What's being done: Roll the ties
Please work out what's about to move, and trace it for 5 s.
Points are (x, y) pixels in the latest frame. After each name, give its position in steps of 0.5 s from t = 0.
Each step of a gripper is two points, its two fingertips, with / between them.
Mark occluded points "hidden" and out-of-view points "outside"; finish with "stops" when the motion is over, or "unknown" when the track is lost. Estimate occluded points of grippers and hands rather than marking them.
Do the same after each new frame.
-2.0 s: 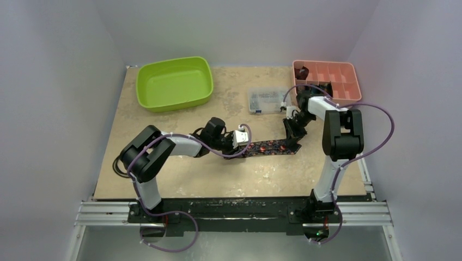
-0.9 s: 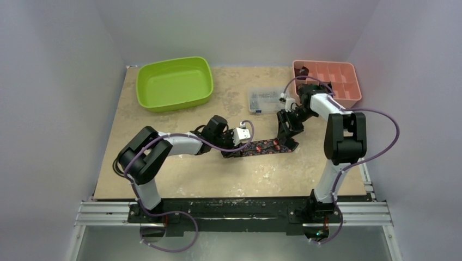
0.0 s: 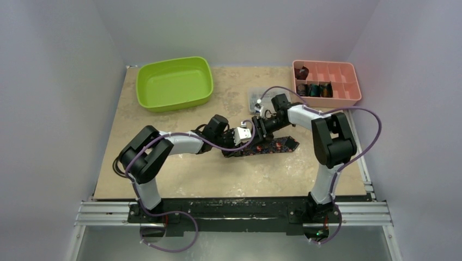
robot's left gripper: (238, 148)/(240, 153) (239, 148)/(240, 153) (240, 147)/(241, 154) (245, 145)/(247, 154) (247, 145)/(248, 155) (247, 146)/(249, 153) (243, 148)/(245, 155) (241, 149)/(242, 156) (241, 149)/(242, 155) (241, 149)/(242, 155) (245, 146)/(247, 155)
robot's right gripper: (247, 145)/(252, 146) (239, 147)/(243, 148) (243, 148)/(243, 148) (248, 149)/(248, 149) (250, 150)/(250, 150) (251, 150)/(251, 150) (256, 140)/(257, 140) (258, 148)/(258, 148) (250, 142)/(254, 143) (244, 148)/(245, 148) (250, 149)/(250, 149)

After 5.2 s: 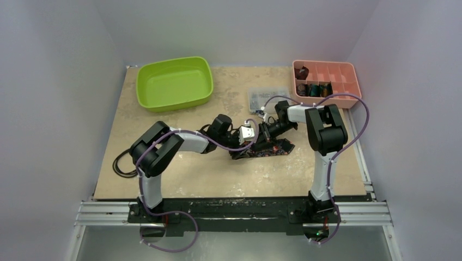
robot's left gripper: (248, 146)/(249, 156) (251, 145)/(253, 156) (248, 147)/(249, 154) (248, 147)/(249, 154) (248, 146)/(249, 156) (252, 145)/(253, 157) (253, 147)/(253, 163) (253, 150)/(252, 165) (254, 155)/(255, 161) (252, 153)/(253, 159) (247, 152)/(248, 158)
robot's right gripper: (254, 151)/(254, 151) (255, 152)/(255, 152) (256, 147)/(259, 148) (251, 148)/(255, 149) (254, 150)/(254, 150) (260, 154)/(260, 154) (260, 157)/(260, 157) (257, 161)/(257, 161) (257, 160)/(258, 161) (260, 152)/(261, 153) (259, 152)/(261, 153)

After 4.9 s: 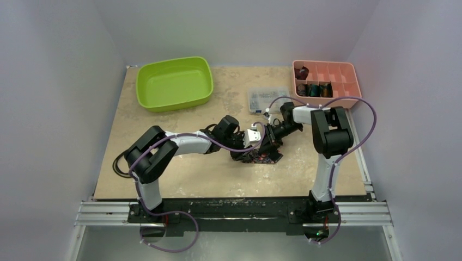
robot's left gripper: (248, 152)/(249, 158) (246, 152)/(248, 158) (246, 149)/(248, 155) (246, 149)/(248, 155) (244, 149)/(245, 155) (243, 148)/(244, 155) (243, 148)/(245, 155) (245, 146)/(247, 157) (251, 142)/(253, 155) (251, 147)/(253, 154) (249, 148)/(250, 155)
robot's right gripper: (260, 153)/(261, 153) (259, 144)/(261, 145) (258, 146)/(262, 147) (260, 152)/(263, 153) (259, 149)/(262, 151) (255, 144)/(260, 146) (247, 147)/(249, 148) (253, 149)/(253, 149) (256, 151)/(256, 151) (255, 149)/(257, 149) (251, 147)/(255, 148)

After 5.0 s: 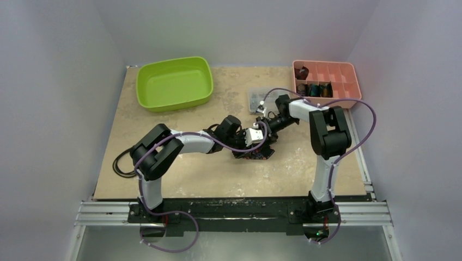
dark floral tie: (256, 151) (256, 152) (258, 152) (259, 152) (258, 154) (258, 154) (257, 155) (255, 154) (254, 153) (255, 151) (263, 137)
robot's left gripper: (249, 148)/(250, 155) (248, 146)/(250, 158) (255, 145)/(256, 159) (256, 147)/(256, 163) (256, 154)/(256, 160) (255, 152)/(255, 159) (255, 152)/(255, 159) (255, 152)/(255, 159) (251, 147)/(252, 164) (253, 150)/(254, 161) (245, 139)/(248, 157)
robot's right gripper: (252, 146)/(256, 148) (256, 152)/(256, 152) (262, 156)/(262, 156) (261, 157)/(261, 157) (259, 160)/(259, 160) (264, 149)/(269, 150) (260, 148)/(267, 152) (256, 153)/(259, 155) (257, 153)/(257, 153) (257, 153)/(257, 153) (262, 140)/(262, 140)

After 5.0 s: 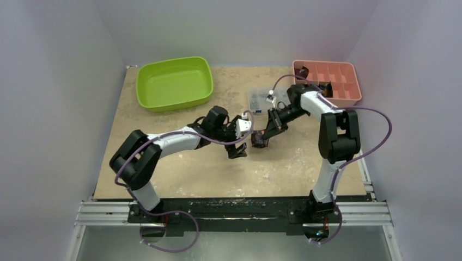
dark floral tie: (260, 139) (315, 93) (341, 76) (341, 84) (340, 91) (340, 101) (341, 106) stops
pink compartment tray: (326, 83) (326, 83) (326, 83) (326, 83) (326, 84) (328, 93) (328, 97) stops
robot's left gripper: (244, 137)/(247, 155) (233, 132)/(238, 150) (230, 136)/(236, 153) (229, 136)/(235, 153) (228, 135)/(235, 152) (228, 136)/(235, 153) stops
robot's right gripper: (264, 138)/(264, 138) (312, 89)/(312, 89) (344, 82)/(344, 82) (344, 85)/(344, 85) (339, 96)/(339, 96) (340, 112)/(340, 112) (338, 111)/(342, 111) (338, 111)/(343, 111) (340, 110)/(343, 110) (340, 108)/(341, 108) (338, 105)/(341, 105)

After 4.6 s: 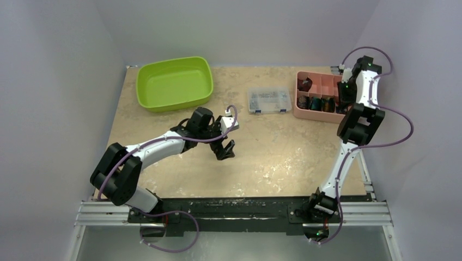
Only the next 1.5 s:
robot's left gripper: (228, 139)/(234, 155) (226, 139)/(234, 155) (221, 123)/(232, 137) (189, 104)/(206, 112)
robot's right gripper: (339, 108)/(341, 108) (336, 103)/(343, 103) (338, 80)/(356, 79) (319, 111)/(337, 108)

